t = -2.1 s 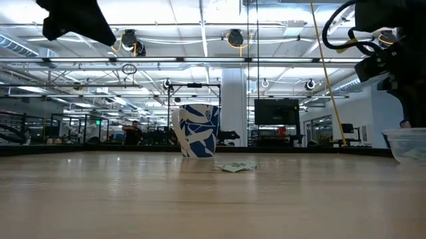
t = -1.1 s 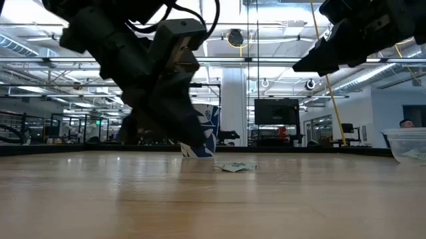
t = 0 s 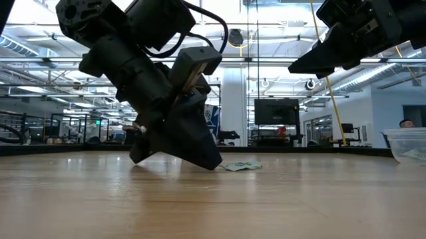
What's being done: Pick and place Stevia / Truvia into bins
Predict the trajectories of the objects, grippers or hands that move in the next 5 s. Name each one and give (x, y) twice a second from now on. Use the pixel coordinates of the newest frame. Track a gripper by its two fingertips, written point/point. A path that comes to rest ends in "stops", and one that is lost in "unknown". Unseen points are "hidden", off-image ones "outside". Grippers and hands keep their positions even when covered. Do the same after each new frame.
light green sweetener packet: (241, 166) (243, 165) (246, 165) (246, 165) (246, 165) (246, 165) (246, 165) (241, 164) (234, 162) (203, 155) hidden
robot's left gripper: (204, 169)/(209, 163) (212, 164)/(224, 151) (214, 164)/(222, 154) (212, 163)/(221, 153) (225, 99)/(229, 89) (240, 117)/(244, 112) (227, 139)/(232, 136) (236, 150)/(240, 149) (226, 164)/(230, 165) (214, 166)/(215, 167) (18, 66)/(14, 62)

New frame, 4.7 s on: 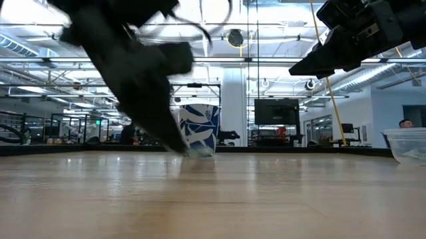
robot's left gripper: (178, 143)/(178, 142) outside outside outside outside (42, 4)/outside (97, 19)/outside (109, 23)/(103, 6) (109, 22)/(103, 6) (110, 23)/(105, 7) (113, 24)/(108, 8)
robot's right gripper: (296, 69)/(293, 72) (301, 78)/(298, 81) (299, 75)/(296, 78) (298, 73)/(295, 75) (293, 60)/(290, 63) (302, 18)/(286, 28) outside outside outside outside outside

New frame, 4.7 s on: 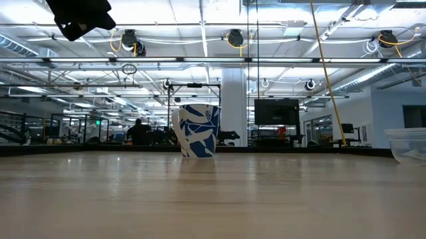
pale sweetener packet: hidden hidden hidden hidden (385, 88) (410, 121) (416, 138) (412, 150) stops
robot's left gripper: (113, 24)/(108, 8) (113, 24)/(108, 8) (113, 24)/(108, 8) (116, 24)/(111, 10) (116, 24)/(111, 10) (121, 26)/(118, 12) (121, 26)/(118, 12) (122, 28)/(120, 14) outside outside outside
robot's right gripper: outside outside outside (404, 25)/(404, 26) (377, 80)/(377, 80) (411, 106)/(411, 106) (421, 114)/(419, 113) (360, 90)/(357, 94) (297, 15)/(294, 20) (297, 42)/(293, 44) (302, 56)/(298, 58)

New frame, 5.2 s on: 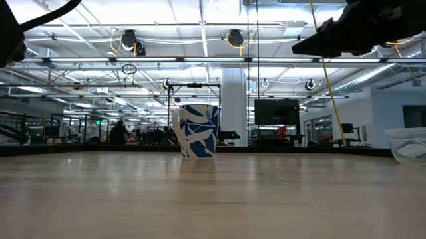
robot's left gripper: outside outside outside outside outside outside outside outside outside outside (12, 35)/(9, 26)
robot's right gripper: (300, 50)/(296, 52) (299, 45)/(295, 47) (299, 45)/(295, 47) (299, 45)/(295, 47) (299, 45)/(295, 47) (299, 45)/(295, 47) (299, 47)/(295, 50) (300, 50)/(296, 52) (300, 50)/(296, 52) (309, 46)/(301, 50) (325, 9)/(307, 23)

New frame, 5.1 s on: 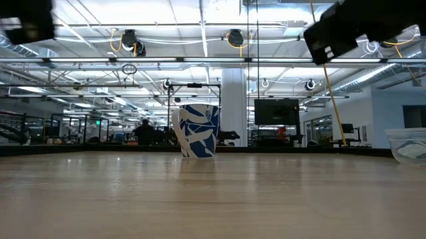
light green sweetener packet: hidden hidden hidden hidden hidden (414, 215) (387, 199) (368, 194) (358, 188) (355, 184) (351, 179)
robot's left gripper: (53, 26)/(51, 19) (122, 36)/(121, 33) (120, 36)/(119, 33) (120, 36)/(119, 33) (119, 37)/(119, 34) (117, 40)/(117, 37) stops
robot's right gripper: (333, 16)/(313, 33) outside/(387, 93) outside/(425, 179) outside outside outside/(391, 211) (368, 154)/(346, 154) (363, 32)/(339, 44) (413, 142)/(323, 142) (371, 220)/(306, 205) outside/(343, 231)

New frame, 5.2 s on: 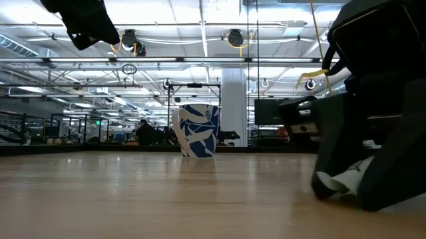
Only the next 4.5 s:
light green sweetener packet: (350, 177) (341, 98) (395, 104) (417, 125) (417, 138) stops
robot's left gripper: (117, 40)/(116, 37) (117, 40)/(116, 37) (119, 40)/(118, 37) (120, 41)/(119, 38) (120, 41)/(119, 38) (106, 18)/(105, 14) outside outside outside outside
robot's right gripper: (385, 231)/(349, 220) (340, 104)/(336, 104) (395, 94)/(393, 94) (425, 111)/(418, 110) outside (411, 89)/(400, 93) outside/(385, 19) outside outside outside

